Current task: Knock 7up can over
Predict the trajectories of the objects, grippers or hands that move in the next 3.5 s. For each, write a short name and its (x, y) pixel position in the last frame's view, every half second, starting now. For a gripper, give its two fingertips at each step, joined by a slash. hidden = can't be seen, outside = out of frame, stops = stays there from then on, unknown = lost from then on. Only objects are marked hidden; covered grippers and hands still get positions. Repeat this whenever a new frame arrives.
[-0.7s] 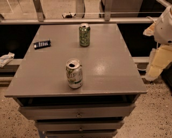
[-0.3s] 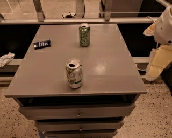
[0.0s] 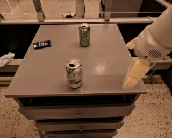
silver 7up can: (74, 74) (74, 74) (74, 73) (74, 71) (73, 63) (73, 55) (76, 55) (80, 54)
robot gripper with yellow fingers: (126, 87)/(127, 46) (92, 96)/(97, 59) (76, 92)/(84, 58) (71, 83)/(82, 51) (69, 77)/(82, 49) (67, 73)/(82, 48) (69, 73)/(84, 47) (72, 73)/(86, 47)

